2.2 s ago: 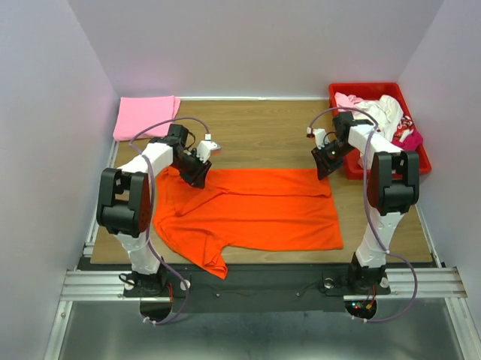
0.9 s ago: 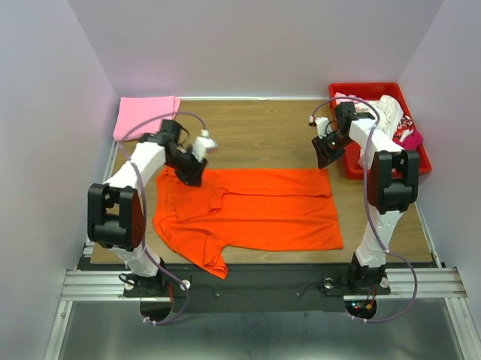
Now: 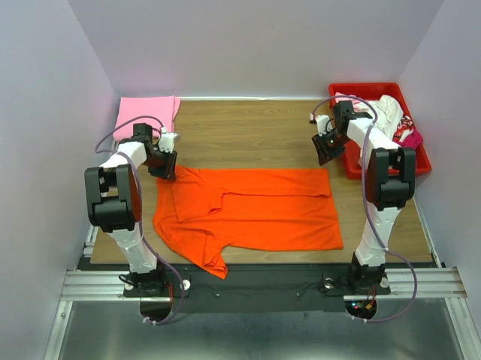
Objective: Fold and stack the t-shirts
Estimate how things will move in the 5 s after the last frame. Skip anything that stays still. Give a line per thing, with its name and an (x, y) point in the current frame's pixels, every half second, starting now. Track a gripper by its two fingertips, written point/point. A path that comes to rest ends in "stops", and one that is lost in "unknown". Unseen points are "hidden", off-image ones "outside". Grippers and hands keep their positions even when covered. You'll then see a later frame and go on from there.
orange t-shirt: (242, 213) (242, 213) (242, 213) (241, 213) (240, 214) (240, 214) (240, 214) (239, 207) (240, 183) (240, 176) (240, 176)
robot's left gripper: (170, 178)/(175, 180) (171, 182)/(176, 183) (175, 184)/(175, 184) (171, 193)/(171, 193) (168, 196)/(172, 197) (154, 166)/(162, 168) (161, 176)/(167, 177) (163, 169)/(163, 169) (166, 146)/(166, 146) (162, 138)/(169, 140) (146, 177)/(153, 179)
robot's right gripper: (320, 164)/(326, 162) (320, 164)/(326, 161) (320, 166)/(326, 163) (321, 166)/(326, 164) (322, 168)/(328, 164) (319, 169)/(327, 165) (319, 171)/(321, 170) (320, 168)/(320, 168) (319, 143)/(319, 143) (313, 142)/(324, 137) (249, 186)/(252, 179)

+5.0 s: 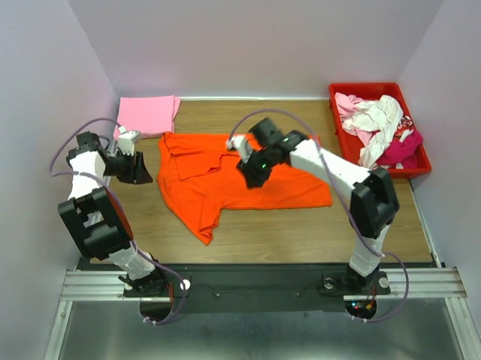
robot's left gripper: (146, 178)/(153, 179) (142, 190)/(148, 191) (142, 190)/(147, 191) (165, 200)/(167, 205) (214, 218)/(213, 225) (212, 226)/(211, 227) (193, 232)/(193, 232) (201, 209)/(201, 210) (187, 220)/(187, 221) (178, 206)/(178, 211) (172, 211)/(173, 218)
robot's right gripper: (249, 186)/(252, 180) (217, 230)/(219, 220) (216, 222)/(216, 222) (229, 203)/(229, 203) (233, 208)/(233, 208) (235, 213)/(240, 207) (263, 199)/(268, 193) (296, 190)/(301, 187) (313, 200)/(318, 197) (318, 199)/(325, 192) (323, 207)/(328, 200)

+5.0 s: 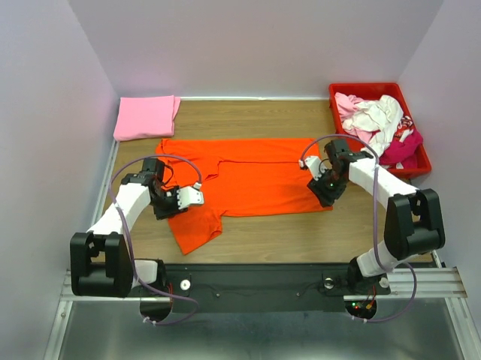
orange t-shirt: (238, 182) (238, 182) (238, 182) (238, 183) (239, 186) (240, 176) stops
robot's left gripper: (172, 210)/(173, 217) (173, 218)/(173, 224) (173, 218)/(173, 221) (171, 222)/(171, 222) (165, 217)/(165, 217) (166, 187)/(166, 187) (169, 169)/(169, 169) (173, 167)/(174, 170) (144, 171)/(155, 183) (154, 187)/(162, 196) (160, 198)/(160, 198)
robot's right gripper: (322, 206)/(328, 198) (324, 215)/(330, 208) (325, 210)/(328, 206) (330, 208)/(330, 208) (337, 214)/(337, 214) (333, 193)/(333, 193) (330, 176)/(330, 176) (324, 176)/(328, 169) (329, 178)/(338, 171) (321, 191)/(329, 188) (324, 188)/(324, 188)

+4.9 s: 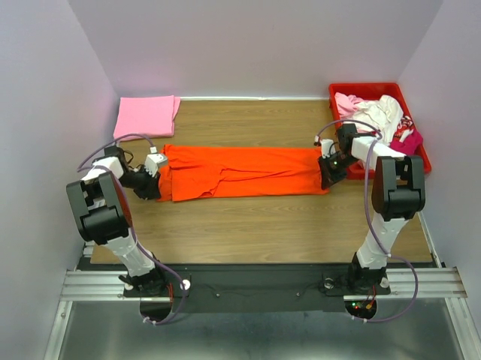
orange t-shirt: (242, 173) (243, 183) (245, 187) stops
robot's left gripper: (160, 195)/(161, 196) (157, 210)/(157, 210) (153, 210)/(157, 216) (173, 221)/(176, 229) (180, 219)/(182, 226) (184, 218)/(185, 222) (182, 213)/(183, 219) (195, 206)/(196, 216) (206, 212)/(207, 220) (206, 211)/(206, 212) (206, 216)/(207, 218)
robot's right gripper: (323, 188)/(323, 188) (334, 193)/(334, 193) (330, 191)/(337, 187) (269, 196)/(275, 192) (232, 210)/(238, 208) (221, 210)/(228, 209) (222, 209)/(229, 208) (228, 197)/(234, 195) (244, 187)/(250, 186) stops

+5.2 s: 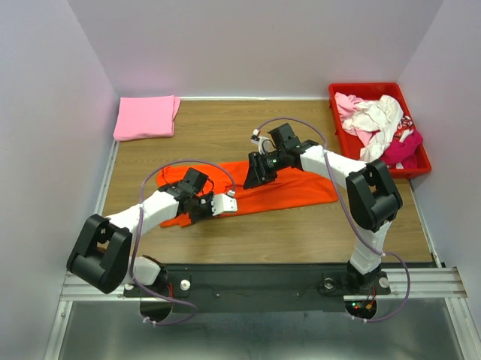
robot's left gripper: (206, 214)/(207, 217) (205, 214)/(206, 220) (205, 214)/(205, 215) (202, 188)/(202, 188) (198, 171)/(198, 171) (200, 161)/(200, 167) (166, 166)/(171, 172) (165, 199)/(171, 204) (171, 205)/(171, 205) (160, 192)/(163, 193) (174, 171)/(175, 172)
robot's right gripper: (243, 188)/(249, 187) (243, 188)/(249, 187) (243, 188)/(249, 187) (245, 187)/(251, 186) (249, 189)/(255, 189) (252, 192)/(258, 191) (285, 184)/(291, 182) (310, 191)/(315, 189) (313, 191)/(318, 189) (310, 202)/(316, 198) (304, 175)/(305, 174)

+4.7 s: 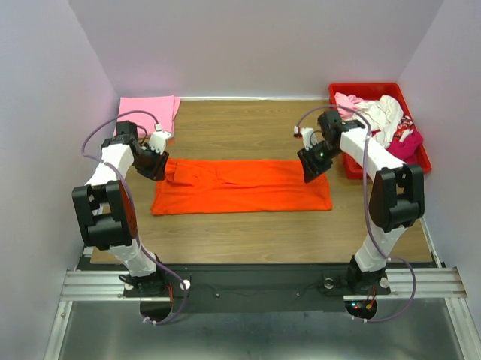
orange t-shirt: (242, 186) (242, 186) (248, 183) (250, 181) (250, 188) (251, 190) (257, 180) (257, 180) (257, 179) (256, 172) (253, 163)
robot's left gripper: (159, 175)/(165, 179) (181, 175)/(181, 175) (201, 144)/(201, 144) (223, 110)/(227, 113) (209, 139)/(211, 140) (216, 145)/(218, 146) (244, 130)/(246, 132) (234, 102)/(236, 103) (246, 148)/(246, 148) (242, 133)/(242, 133) (226, 116)/(242, 121)
robot's right gripper: (306, 182)/(311, 179) (307, 188)/(308, 187) (302, 215)/(304, 213) (297, 205)/(298, 204) (287, 236)/(288, 235) (267, 213)/(269, 210) (274, 164)/(277, 162) (272, 137)/(274, 136) (272, 146)/(274, 146) (268, 134)/(269, 133) (266, 118)/(283, 113)

